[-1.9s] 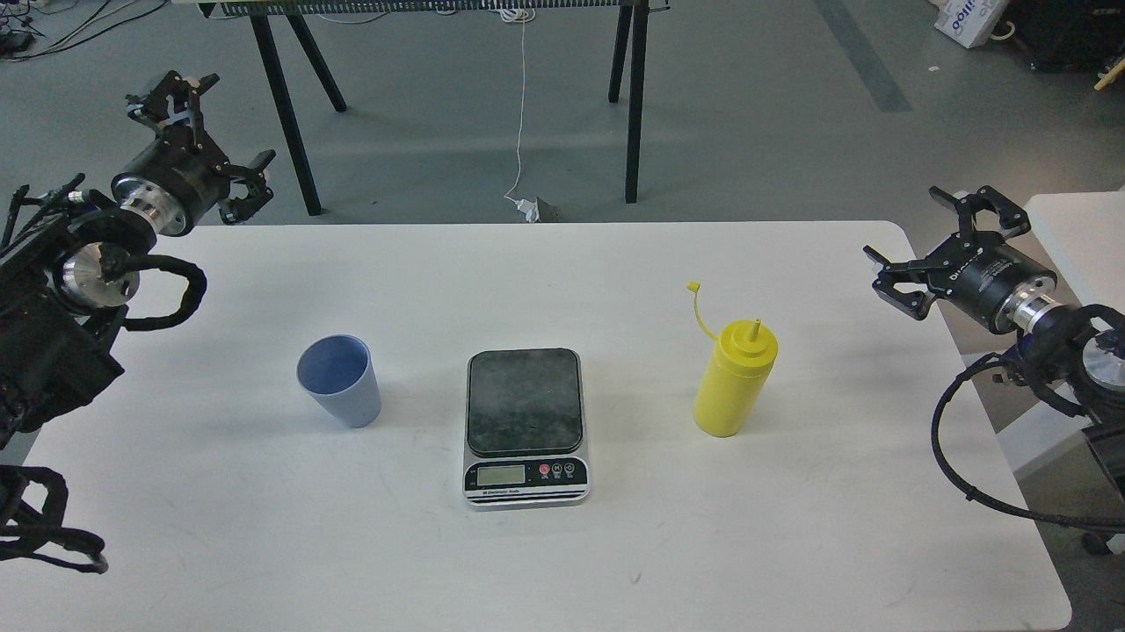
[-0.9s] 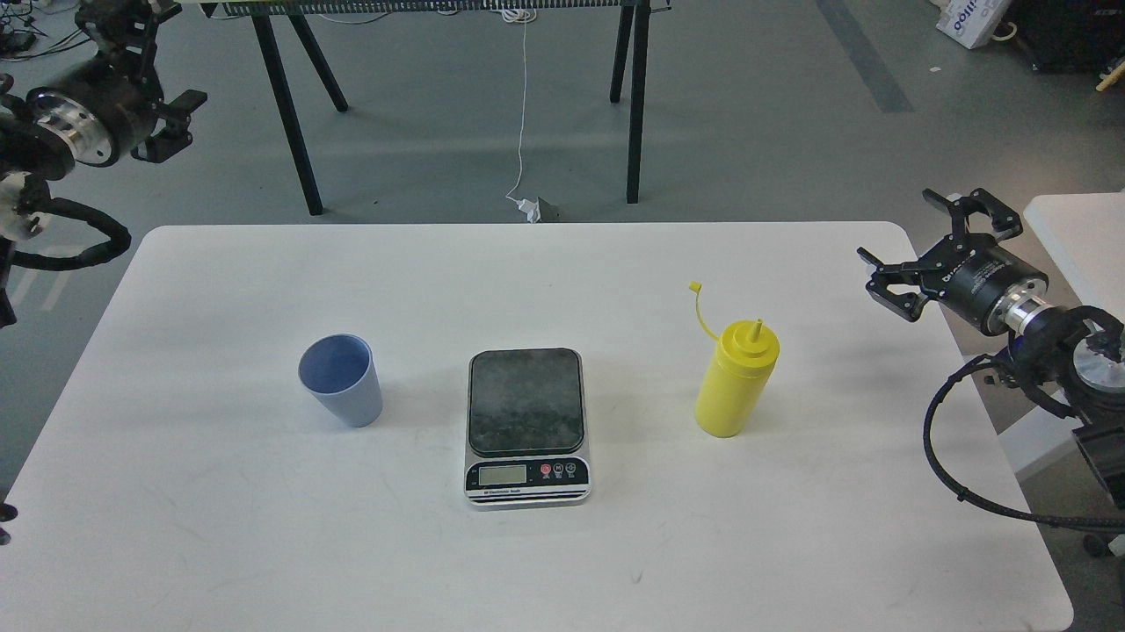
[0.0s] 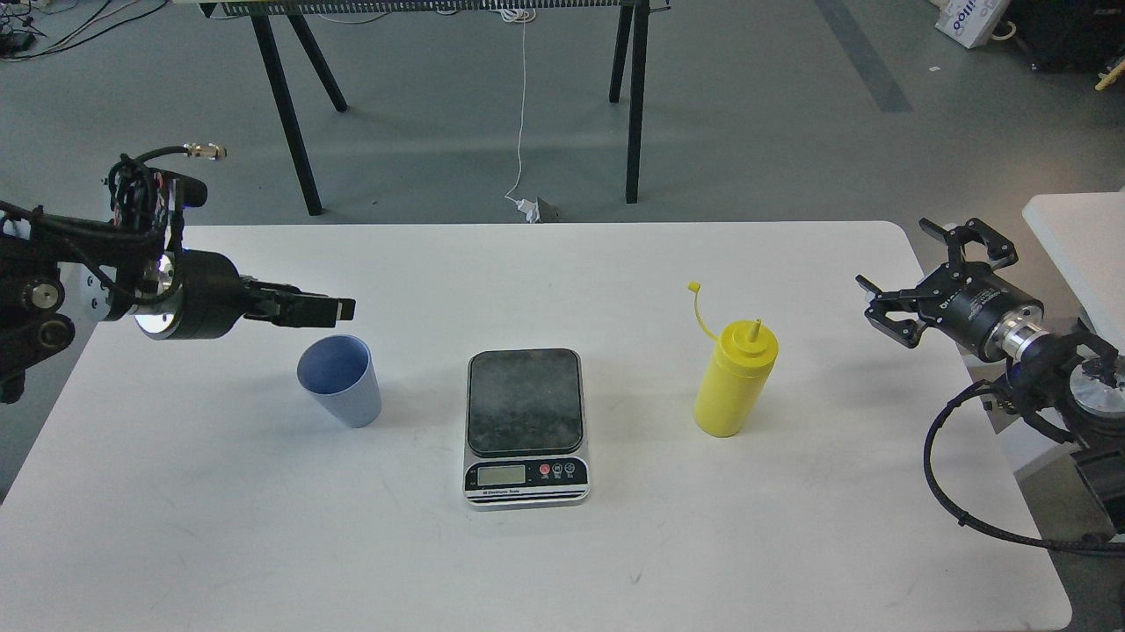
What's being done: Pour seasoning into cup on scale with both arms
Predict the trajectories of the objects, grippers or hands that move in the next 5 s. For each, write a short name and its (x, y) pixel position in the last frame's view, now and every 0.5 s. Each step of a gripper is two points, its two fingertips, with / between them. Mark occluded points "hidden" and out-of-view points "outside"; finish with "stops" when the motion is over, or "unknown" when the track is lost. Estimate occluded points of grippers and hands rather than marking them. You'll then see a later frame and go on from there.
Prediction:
blue plastic cup: (341, 381) (341, 381) (341, 381) (346, 382) (352, 383) (367, 387) (400, 334) (492, 340) (506, 356) (506, 367) (506, 366)
robot's left gripper: (353, 316)/(295, 301) (353, 337)/(296, 327) (351, 347)/(294, 339) (358, 358)/(309, 353) (366, 377)/(326, 370) (356, 383)/(355, 382) (367, 342)/(367, 342) (498, 317)/(498, 317) (489, 346)/(487, 345) (495, 359)/(486, 354) (501, 361)/(472, 346)
robot's right gripper: (925, 224)/(866, 274) (919, 235)/(860, 285) (919, 243)/(861, 292) (920, 246)/(862, 295) (922, 250)/(864, 298) (927, 254)/(868, 302) (928, 257)/(870, 305) (933, 255)/(874, 302) (933, 255)/(874, 302) (934, 264)/(875, 311) (935, 268)/(876, 314)

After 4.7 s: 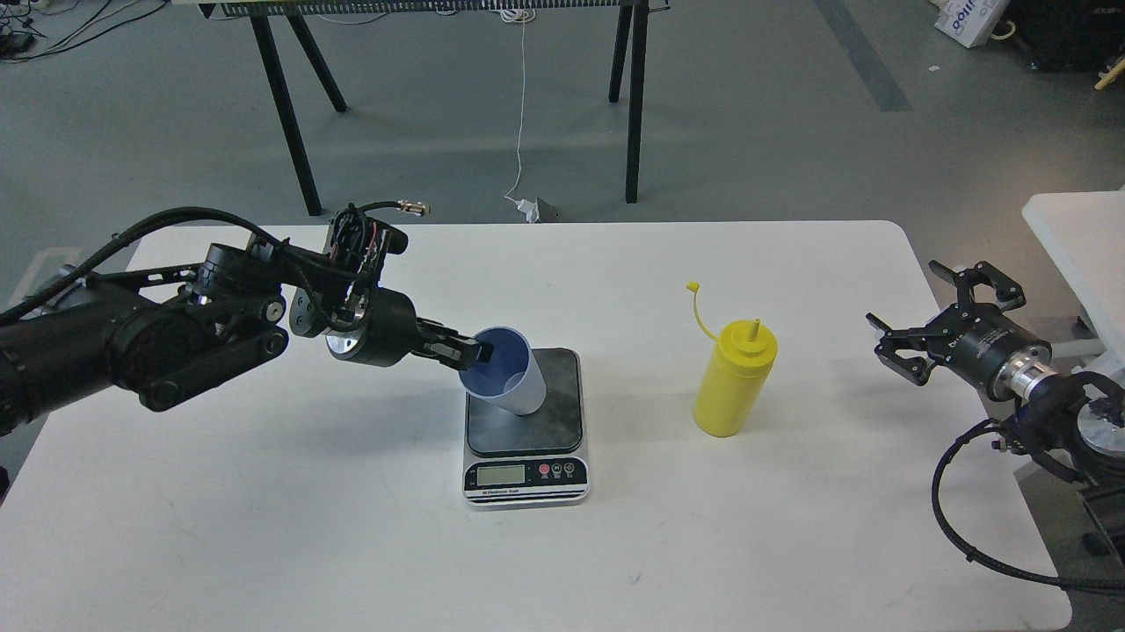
robot's left gripper: (496, 360)/(480, 351) (507, 352)/(469, 333) (480, 244)/(429, 238) outside/(301, 44) (352, 62)/(352, 130) (364, 91)/(364, 157) (355, 112)/(358, 177) (354, 117)/(357, 182) (348, 122)/(352, 187) (349, 128)/(354, 192) (349, 134)/(354, 197)
robot's right gripper: (935, 264)/(876, 311) (938, 266)/(878, 313) (927, 255)/(869, 304) outside/(899, 65) (1096, 130)/(1015, 138) (956, 325)/(893, 341) (853, 395)/(793, 419) (813, 387)/(755, 413) (776, 383)/(720, 410) (760, 365)/(704, 393) (713, 368)/(709, 371)

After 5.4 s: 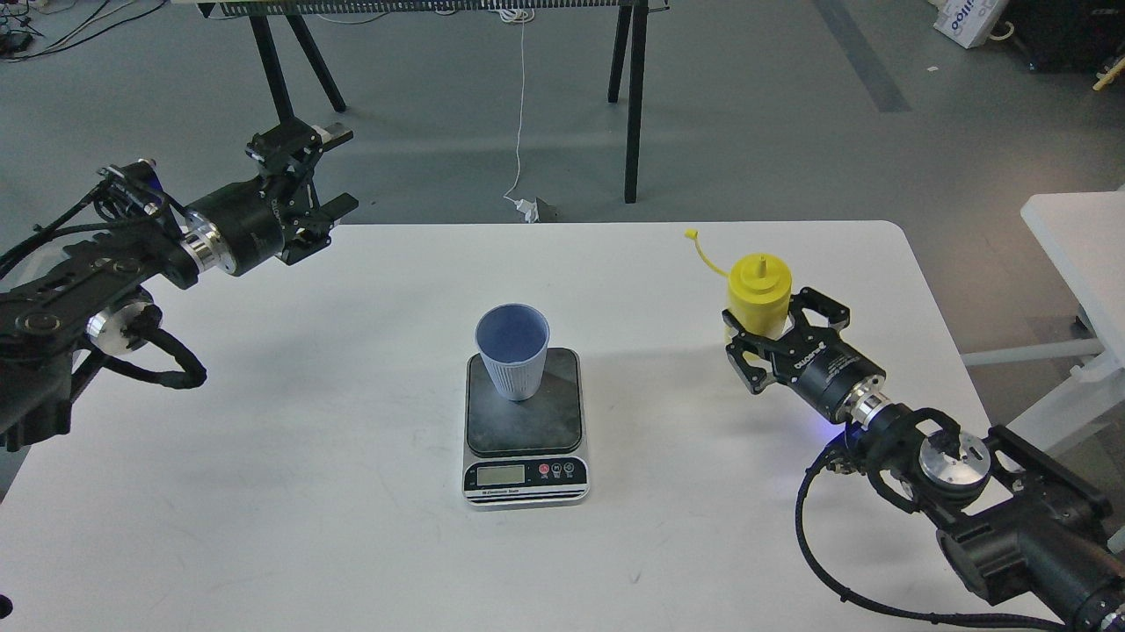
yellow squeeze bottle: (759, 304) (756, 118) (687, 150) (617, 182) (564, 216) (566, 219) (631, 155) (790, 50) (796, 282) (733, 331) (723, 347)
robot's left gripper: (350, 134)/(355, 198) (349, 133)/(356, 196) (349, 133)/(357, 196) (348, 140)/(355, 203) (348, 145)/(354, 207) (348, 151)/(354, 213) (345, 152)/(352, 213) (351, 157)/(356, 218) (360, 168)/(364, 228) (364, 178)/(368, 237) (363, 180)/(367, 240)
robot's right gripper: (742, 296)/(741, 297) (743, 111)/(742, 112) (589, 142)/(590, 143) (561, 177)/(561, 178) (557, 198)/(558, 198) (558, 201)/(559, 202) (584, 113)/(584, 115) (810, 63)/(809, 64) (781, 275)/(780, 276) (718, 322)/(714, 325) (713, 336)/(689, 356)

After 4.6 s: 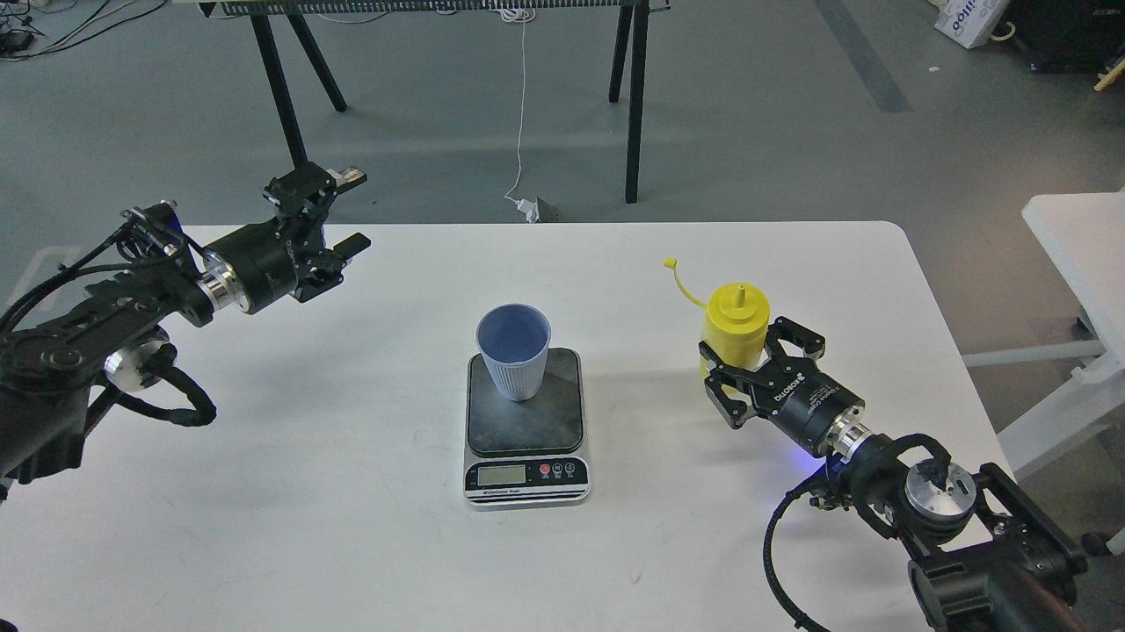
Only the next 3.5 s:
yellow squeeze bottle: (731, 335) (720, 351) (710, 365) (708, 368) stops
robot's left gripper: (364, 178)/(368, 237) (363, 181)/(366, 240) (363, 181)/(367, 240) (363, 181)/(367, 240) (364, 182)/(368, 242) (361, 180)/(366, 239) (295, 151)/(308, 215) (278, 135)/(295, 202)
robot's right gripper: (720, 326)/(714, 332) (715, 334)/(687, 357) (723, 332)/(678, 370) (731, 341)/(686, 381) (750, 361)/(705, 404) (815, 379)/(764, 435) (892, 197)/(833, 260) (836, 163)/(783, 228)

